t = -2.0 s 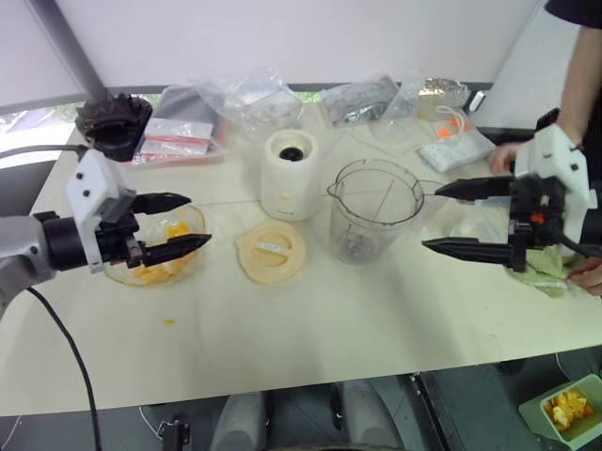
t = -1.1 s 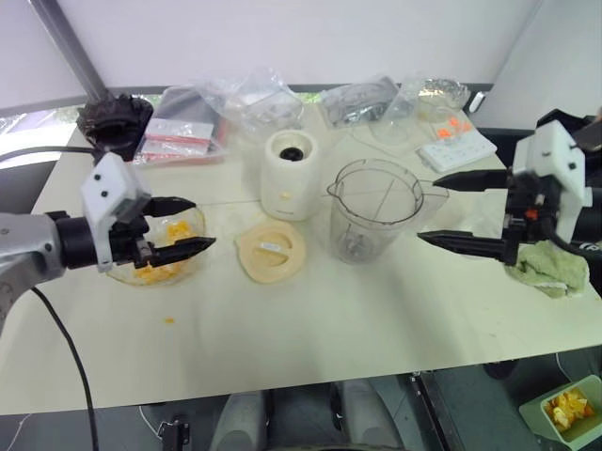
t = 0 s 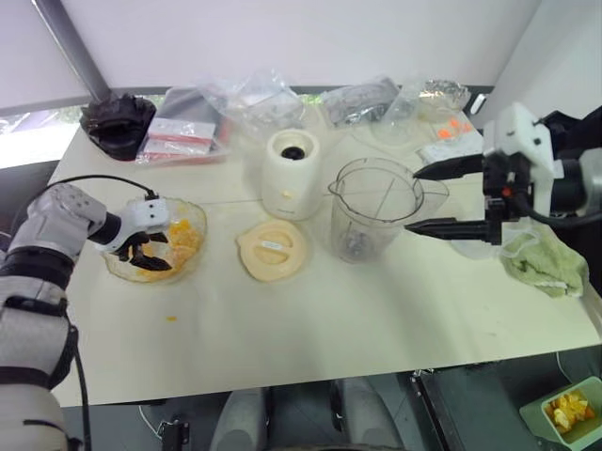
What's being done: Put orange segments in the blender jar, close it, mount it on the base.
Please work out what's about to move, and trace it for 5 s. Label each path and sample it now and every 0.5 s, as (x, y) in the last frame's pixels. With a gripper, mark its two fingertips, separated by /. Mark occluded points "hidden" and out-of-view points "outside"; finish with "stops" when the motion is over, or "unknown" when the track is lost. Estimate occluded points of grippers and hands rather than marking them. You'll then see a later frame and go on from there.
peeled orange segment: (171, 243) (171, 243) (171, 243) (173, 244) (175, 245) (176, 238) (179, 176) (261, 91) (371, 93) (373, 160) (374, 227)
left gripper: (172, 268)/(168, 241) (178, 269)/(178, 243) (181, 269)/(181, 241) (185, 264)/(182, 240) (187, 259)/(182, 238) (188, 249)/(179, 229) (194, 187)/(179, 170) (280, 105)/(263, 87) (392, 100)/(374, 74) (398, 146)/(384, 114) (404, 192)/(394, 154)
right gripper: (404, 226)/(412, 176) (402, 225)/(409, 174) (403, 223)/(412, 173) (400, 220)/(410, 169) (397, 218)/(408, 167) (394, 217)/(406, 166) (395, 221)/(408, 170) (408, 230)/(429, 181) (428, 243)/(462, 196) (436, 255)/(475, 210) (444, 267)/(489, 224)

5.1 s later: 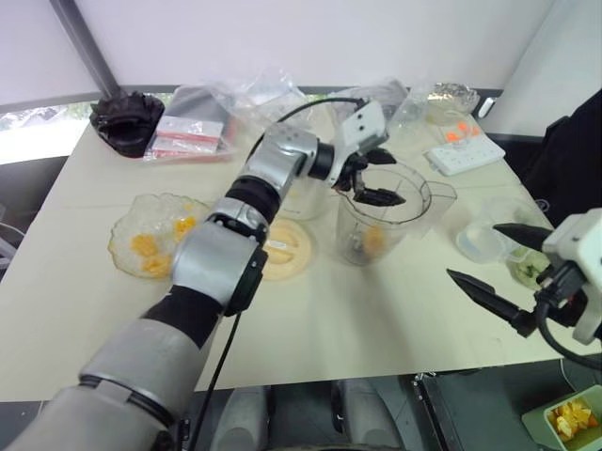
translucent measuring cup: (491, 225) (491, 225) (491, 225) (491, 225) (491, 225) (491, 226) (494, 227) (513, 196) (523, 149) (506, 114) (483, 118)
left gripper: (405, 201)/(396, 162) (360, 146)/(344, 107) (323, 216)/(306, 181) (317, 230)/(300, 195) (317, 231)/(301, 195) (317, 230)/(301, 193) (314, 242)/(301, 203) (318, 240)/(304, 201) (324, 231)/(309, 194) (328, 220)/(311, 185) (329, 217)/(312, 182)
right gripper: (446, 270)/(492, 226) (493, 264)/(546, 246) (517, 255)/(565, 249) (518, 245)/(556, 241) (519, 236)/(551, 231) (517, 233)/(544, 228) (528, 225)/(537, 220) (549, 198)/(560, 192) (567, 147)/(578, 139) (559, 95)/(570, 85) (534, 88)/(547, 75)

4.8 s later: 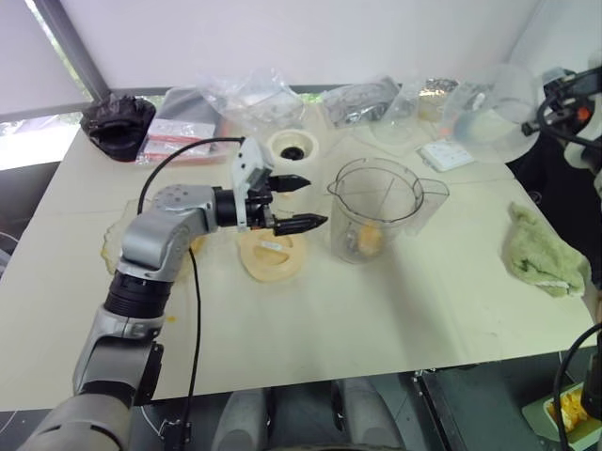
translucent measuring cup: (490, 115) (472, 122) (461, 127) (468, 127) (490, 130) (493, 169) (496, 207) (494, 223) (493, 225) (493, 225) (505, 232)
left gripper: (328, 218)/(311, 182) (330, 216)/(312, 181) (331, 215)/(313, 181) (331, 215)/(313, 181) (331, 215)/(312, 181) (330, 215)/(311, 180) (329, 215)/(311, 180) (328, 215)/(310, 179) (328, 216)/(310, 179) (312, 225)/(297, 189) (283, 240)/(281, 214)
right gripper: (543, 86)/(555, 74) (522, 89)/(534, 76) (506, 93)/(517, 78) (516, 97)/(528, 83) (539, 109)/(551, 99) (532, 159)/(543, 154) (525, 210)/(535, 208) (519, 227)/(530, 226) (524, 237)/(553, 233) (505, 253)/(549, 250) (476, 250)/(522, 230)

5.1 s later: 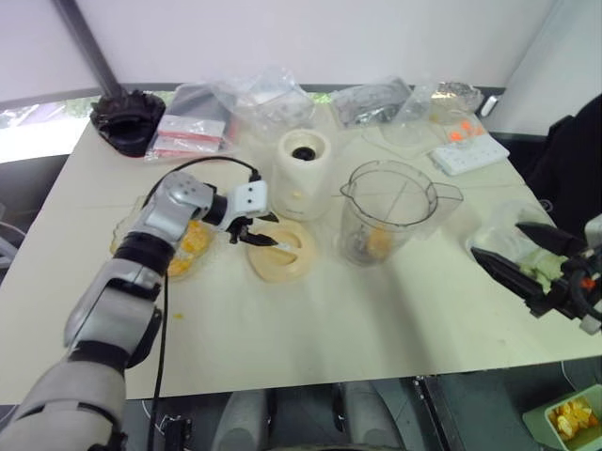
peeled orange segment: (378, 243) (378, 243) (378, 243) (377, 243) (373, 242) (365, 245) (330, 254) stops
clear blender jar: (387, 213) (387, 213) (387, 213) (385, 213) (380, 213) (372, 215) (332, 224) (329, 226) (325, 228) stops
pale orange blender lid: (280, 251) (280, 251) (281, 254) (285, 223) (280, 184) (297, 154) (360, 124) (339, 191) (334, 197) (337, 187) (336, 170)
left gripper: (277, 243)/(278, 220) (280, 253)/(282, 231) (284, 254)/(285, 242) (289, 226)/(285, 213) (280, 188)/(273, 172) (296, 157)/(287, 139) (358, 129)/(348, 108) (341, 194)/(336, 176) (338, 200)/(335, 184) (341, 189)/(339, 173) (339, 174)/(335, 158)
right gripper: (470, 248)/(515, 225) (468, 262)/(512, 238) (452, 244)/(496, 232) (427, 233)/(466, 227) (420, 216)/(453, 211) (410, 211)/(423, 205) (370, 216)/(381, 209) (369, 219)/(379, 213) (364, 221)/(375, 214) (365, 220)/(375, 214) (360, 218)/(371, 211)

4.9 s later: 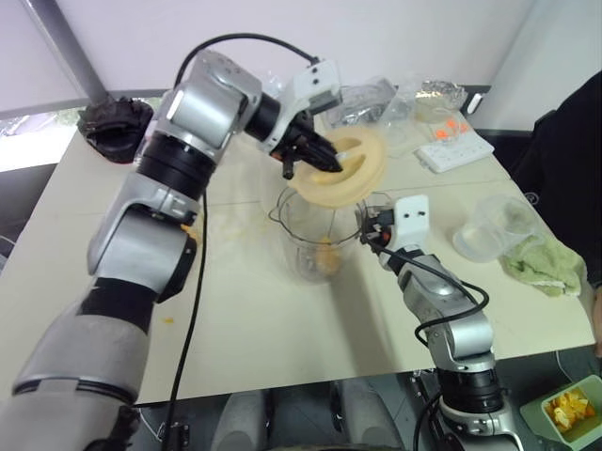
peeled orange segment: (327, 256) (327, 256) (327, 256) (330, 258) (333, 258) (334, 255) (337, 241) (359, 171) (362, 103) (300, 102) (298, 121)
clear blender jar: (321, 227) (321, 227) (321, 227) (325, 229) (326, 228) (325, 226) (330, 210) (354, 134) (357, 63) (287, 62) (285, 86)
pale orange blender lid: (339, 165) (328, 189) (320, 209) (326, 209) (327, 207) (323, 204) (326, 185) (355, 89) (360, 6) (285, 3) (281, 25)
left gripper: (341, 169)/(337, 153) (330, 191)/(328, 175) (323, 210)/(323, 194) (329, 208)/(328, 194) (332, 205)/(328, 192) (337, 196)/(333, 183) (355, 169)/(346, 156) (317, 200)/(296, 184) (284, 222)/(253, 205) (282, 225)/(249, 209) (282, 230)/(248, 216)
right gripper: (360, 218)/(371, 211) (360, 218)/(371, 211) (361, 218)/(371, 212) (364, 220)/(375, 214) (366, 219)/(376, 212) (365, 216)/(375, 209) (371, 197)/(381, 190) (405, 110)/(417, 103) (415, 30)/(427, 22) (335, 35)/(346, 28) (329, 60)/(341, 54)

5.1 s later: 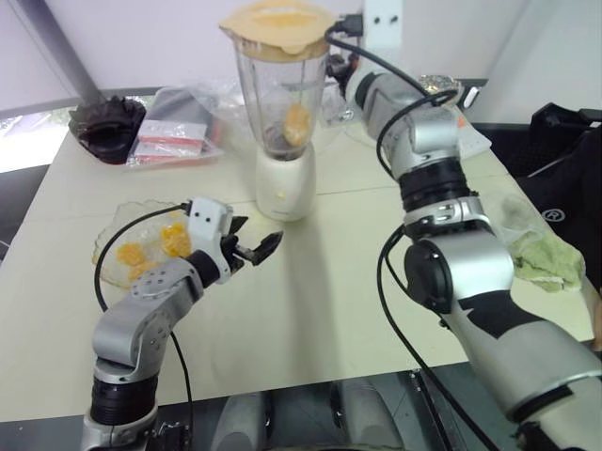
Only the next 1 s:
clear blender jar: (284, 91) (286, 103) (282, 103)
pale orange blender lid: (280, 29) (283, 50) (277, 52)
right gripper: (328, 65)/(340, 59) (328, 81)/(339, 75) (320, 99)/(354, 96)

